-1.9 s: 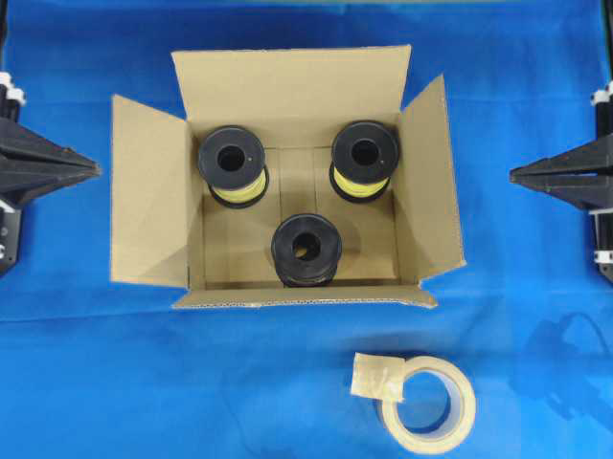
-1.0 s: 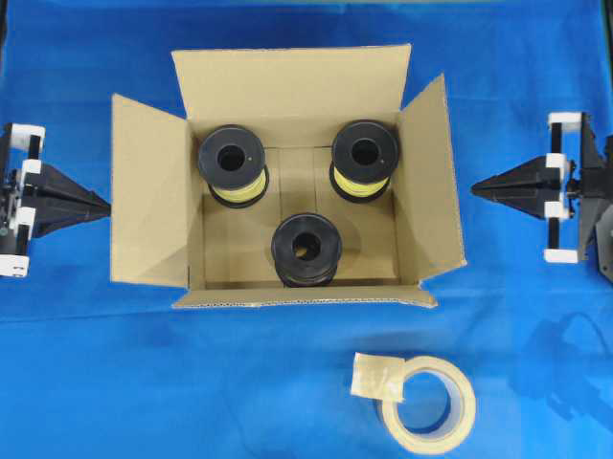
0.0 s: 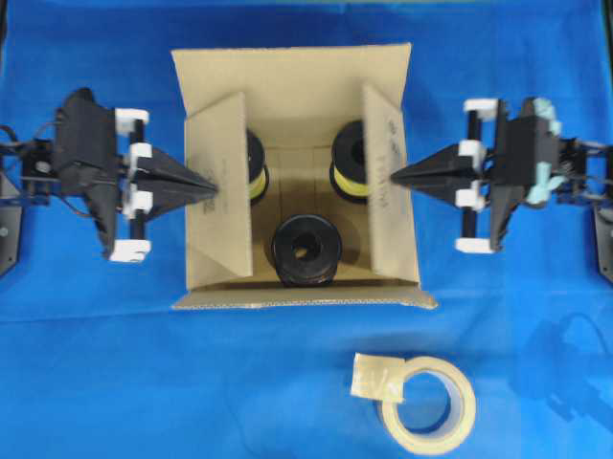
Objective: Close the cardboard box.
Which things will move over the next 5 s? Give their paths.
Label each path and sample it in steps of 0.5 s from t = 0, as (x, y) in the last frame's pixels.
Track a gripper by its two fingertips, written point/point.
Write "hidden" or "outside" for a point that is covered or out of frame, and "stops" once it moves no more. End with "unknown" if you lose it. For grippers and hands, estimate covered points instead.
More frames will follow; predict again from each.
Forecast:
robot's left gripper: (213, 189)/(213, 193) (266, 169)/(267, 173) (280, 170)/(281, 174) (321, 122)/(322, 125) (326, 105)/(327, 108) (324, 108)/(326, 111) (323, 109)/(324, 112) (322, 113)/(323, 116) (321, 116)/(323, 120) stops
robot's right gripper: (395, 182)/(396, 174) (349, 183)/(350, 175) (345, 188)/(346, 181) (345, 188)/(346, 181) (345, 188)/(346, 181) (346, 189)/(347, 181) (383, 210)/(383, 202) (435, 359)/(431, 349) (415, 363)/(411, 354) (402, 255)/(401, 247) (392, 229)/(392, 221)

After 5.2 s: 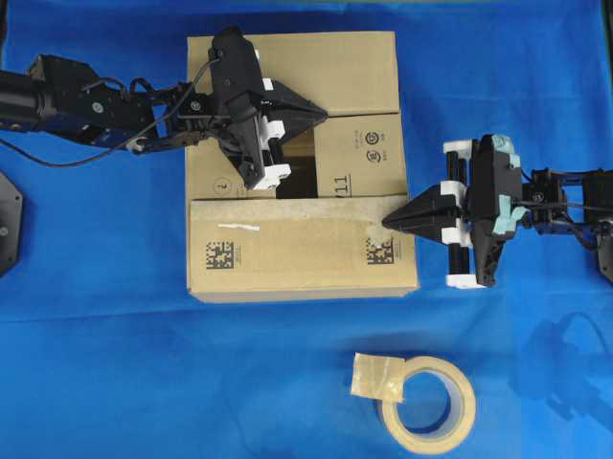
cardboard box: (299, 168) (298, 166) (298, 164) (298, 163) (298, 163) (298, 175) (298, 190) (300, 206) stops
robot's left gripper: (321, 119)/(322, 122) (328, 105)/(329, 109) outside/(308, 2) outside (293, 5)/(294, 8) (297, 14)/(298, 18) (302, 72)/(303, 76) (298, 153)/(299, 157) (283, 167)/(284, 171) stops
robot's right gripper: (390, 229)/(390, 221) (389, 228)/(389, 221) (387, 227)/(388, 220) (386, 225)/(386, 218) (386, 221)/(386, 214) (386, 221)/(386, 214) (386, 221)/(386, 214) (386, 221)/(386, 213) (386, 215)/(386, 208) (386, 191)/(387, 184) (386, 191)/(387, 184)

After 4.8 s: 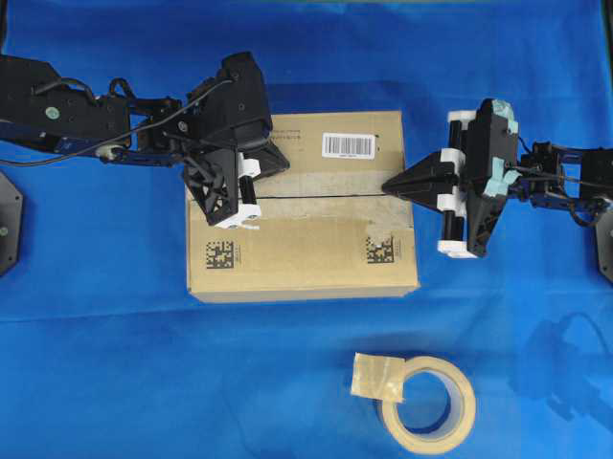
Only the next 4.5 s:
robot's left gripper: (281, 169)/(281, 173) (275, 176)/(275, 180) (224, 192)/(224, 196) (208, 198)/(208, 202) stops

